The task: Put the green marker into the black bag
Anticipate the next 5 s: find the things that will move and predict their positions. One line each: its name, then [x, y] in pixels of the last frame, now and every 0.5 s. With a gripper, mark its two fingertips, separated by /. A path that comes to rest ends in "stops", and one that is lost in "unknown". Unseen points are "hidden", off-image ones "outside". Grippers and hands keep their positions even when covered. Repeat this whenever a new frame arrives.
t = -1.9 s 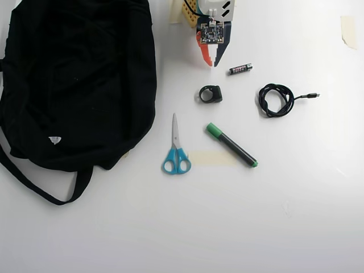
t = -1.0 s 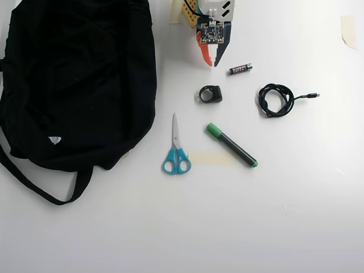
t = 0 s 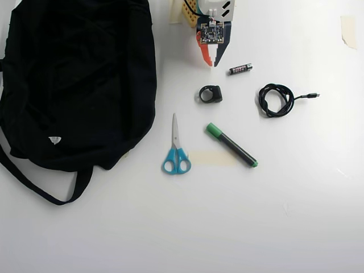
gripper: [215, 67]/[215, 67] [215, 67]/[215, 67] [218, 72]/[218, 72] [222, 75]/[222, 75] [230, 85]/[230, 85] [241, 108]/[241, 108] [242, 146]/[242, 146] [220, 176]/[220, 176] [208, 184]/[208, 184] [210, 185]/[209, 185] [215, 173]/[215, 173]

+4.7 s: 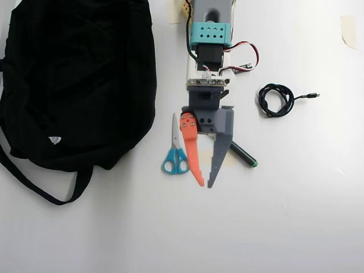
gripper: [210, 183]/[210, 183] [216, 164]/[216, 164] [229, 160]/[229, 160] [226, 152]/[226, 152] [225, 139]/[225, 139] [239, 132]/[239, 132] [246, 126]/[246, 126] [242, 118]/[242, 118] [232, 122]/[232, 122] [228, 128]/[228, 128] [226, 132]/[226, 132]

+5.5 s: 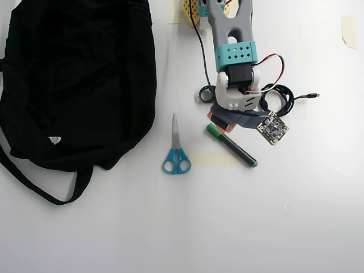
gripper: [231, 137]/[231, 137] [237, 142]/[237, 142] [240, 145]/[238, 152] [248, 147]/[245, 155] [246, 138]/[243, 147] [245, 138]/[243, 146] [244, 139]/[241, 151] [241, 139]/[237, 154] [239, 141]/[235, 155] stops

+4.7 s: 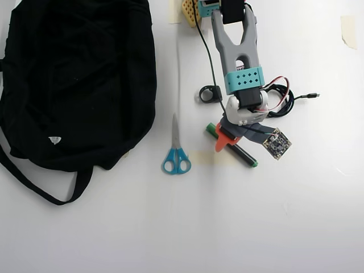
green marker: [232, 145] [232, 145] [232, 145] [232, 145] [232, 145] [234, 143] [235, 142] [235, 142] [237, 141] [241, 141] [244, 140]
gripper: [238, 142]/[234, 156] [238, 143]/[233, 157] [238, 143]/[233, 157] [238, 143]/[233, 157] [238, 143]/[234, 157] [239, 144]/[237, 148] [239, 144]/[238, 147] [239, 144]/[238, 147] [239, 145]/[238, 148] [243, 142]/[242, 145] [246, 141]/[245, 144]

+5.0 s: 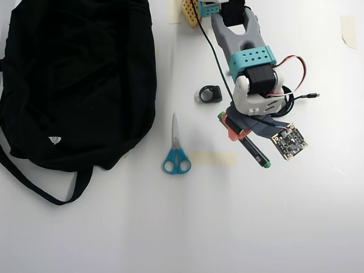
green marker: [244, 140] [237, 128] [231, 115] [224, 103] [202, 84] [166, 71] [121, 46] [94, 41] [78, 48] [85, 62] [85, 62]
gripper: [246, 141]/[245, 144] [249, 130]/[248, 134] [245, 122]/[244, 126] [228, 108]/[226, 111] [206, 93]/[203, 95] [166, 83]/[162, 84] [125, 55]/[120, 55] [87, 37]/[83, 35] [76, 53]/[70, 51] [91, 80]/[91, 80] [240, 84]/[240, 84]

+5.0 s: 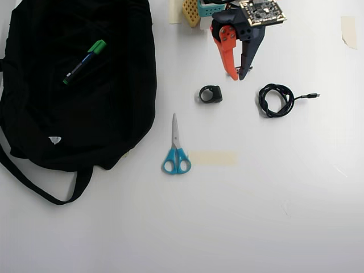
gripper: [240, 84]/[240, 84] [230, 74]/[230, 74] [219, 81]/[219, 81] [206, 71]/[206, 71] [206, 66]/[206, 66] stops

